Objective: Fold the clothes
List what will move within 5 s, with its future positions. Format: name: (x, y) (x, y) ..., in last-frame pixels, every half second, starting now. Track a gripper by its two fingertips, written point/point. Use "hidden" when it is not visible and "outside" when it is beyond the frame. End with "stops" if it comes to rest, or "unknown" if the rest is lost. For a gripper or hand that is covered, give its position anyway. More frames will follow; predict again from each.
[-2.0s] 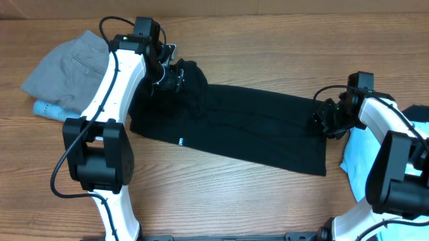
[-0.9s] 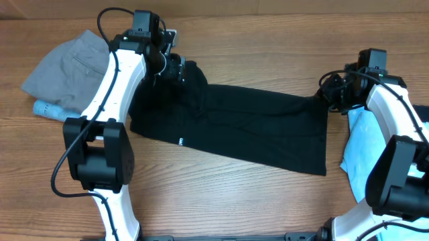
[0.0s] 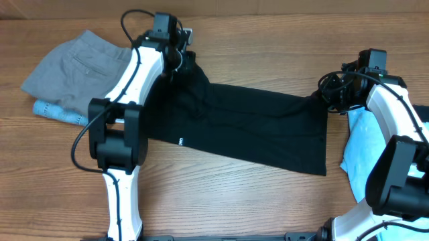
black garment: (225, 122) (225, 120) (225, 122) (225, 124) (225, 125) (227, 125) (235, 125) (233, 125) (225, 124) (216, 124) (219, 123)
robot's left gripper: (190, 66)/(190, 66) (179, 68)/(181, 68) (159, 100)/(165, 100) (149, 100)/(167, 101) (163, 101)/(163, 101) (155, 102)/(155, 102) (139, 105)/(154, 105) (179, 95)/(180, 95) (180, 120)/(181, 120) (159, 115)/(163, 114) (163, 90)/(171, 88)
robot's right gripper: (313, 97)/(313, 97) (323, 102)/(323, 102) (330, 126)/(331, 127) (331, 129)/(341, 137) (327, 124)/(339, 135) (320, 146)/(320, 147) (336, 136)/(343, 143) (325, 125)/(333, 133) (337, 123)/(350, 136) (309, 131)/(323, 143) (293, 138)/(296, 140)

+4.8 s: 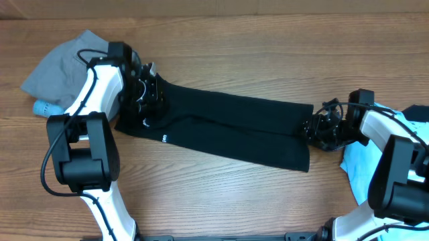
black garment: (211, 123) (231, 124) (228, 122) (221, 120) stops
robot's left gripper: (162, 104)/(169, 102) (149, 75)/(160, 75) (145, 80)/(156, 79) (144, 83)/(156, 83) (144, 85)/(156, 84) (141, 86)/(159, 85) (134, 106)/(168, 104) (106, 121)/(149, 122) (105, 129)/(148, 130) (108, 129)/(149, 129) (102, 140)/(146, 139)
robot's right gripper: (294, 133)/(305, 141) (310, 140)/(310, 140) (309, 115)/(310, 116) (255, 113)/(268, 117) (299, 115)/(300, 115) (251, 92)/(251, 92) (268, 87)/(269, 87) (282, 82)/(291, 87) (286, 88)/(298, 94) stops

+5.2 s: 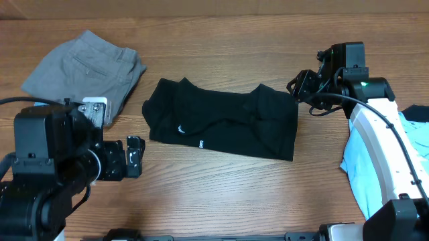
robot's left gripper: (99, 144)/(144, 145) (98, 146)/(143, 146) (98, 146)/(143, 146) (98, 146)/(143, 146) (98, 146)/(143, 146) (98, 146)/(143, 146) (98, 146)/(143, 146) (98, 146)/(143, 146) (104, 145)/(148, 146) (110, 118)/(152, 118) (119, 115)/(157, 114)
robot's right gripper: (288, 88)/(300, 93) (288, 88)/(300, 94) (288, 88)/(300, 94) (288, 88)/(300, 94) (288, 89)/(300, 94) (288, 89)/(300, 95) (288, 89)/(300, 95) (288, 89)/(300, 95) (289, 94)/(301, 99) (294, 102)/(310, 111) (278, 116)/(296, 123)

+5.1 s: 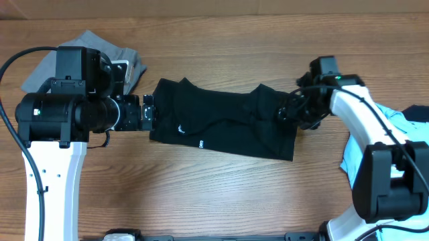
robot's right gripper: (274, 117)/(293, 123) (258, 130)/(271, 132) (260, 131)/(262, 131) (253, 119)/(269, 126) (252, 115)/(267, 121) (265, 121)/(265, 122) (236, 136)/(255, 136) (255, 134)/(256, 134) (240, 124)/(257, 123) (251, 139)/(264, 138) (247, 135)/(268, 132)

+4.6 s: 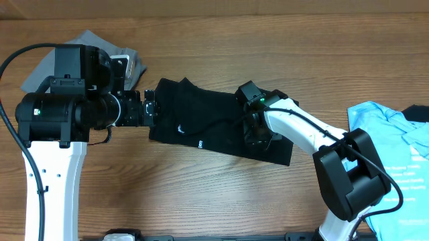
black garment: (221, 122) (221, 122) (221, 122) (220, 121) (215, 120) (211, 120) (210, 120) (209, 119) (208, 119) (206, 118) (210, 119)
robot's left gripper: (122, 109)/(160, 107) (122, 109)/(160, 107) (122, 108)/(160, 107) (122, 108)/(160, 107) (122, 108)/(160, 107) (122, 108)/(160, 107) (122, 108)/(160, 107) (122, 108)/(160, 107) (122, 107)/(160, 106) (122, 107)/(160, 106) (141, 115)/(172, 111)
robot's right gripper: (256, 140)/(268, 139) (242, 140)/(267, 133) (244, 145)/(268, 135) (261, 134)/(261, 134) (225, 126)/(226, 126) (198, 137)/(213, 131) (230, 105)/(242, 104) (241, 122)/(241, 122) (221, 95)/(221, 95) (226, 100)/(236, 100) (223, 123)/(224, 123)

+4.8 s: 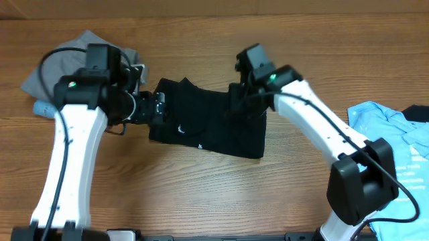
black garment: (206, 118) (216, 121) (226, 123) (236, 126) (232, 125) (233, 125) (234, 125) (244, 128) (188, 114) stops
robot's left gripper: (135, 116)/(168, 113) (147, 113)/(174, 106) (166, 104)/(187, 96) (184, 114)/(197, 108) (169, 115)/(190, 107) (152, 115)/(172, 107) (186, 108)/(205, 105) (212, 121)/(217, 121) (163, 100)/(169, 99) (211, 107)/(222, 109) (161, 92)/(188, 90)
robot's right gripper: (233, 106)/(233, 106) (221, 126)/(230, 126) (233, 118)/(247, 114) (243, 119)/(259, 116) (248, 128)/(248, 128) (245, 133)/(245, 133) (245, 133)/(245, 133) (245, 134)/(245, 134) (255, 121)/(256, 121) (256, 121)/(257, 121) (226, 104)/(237, 104)

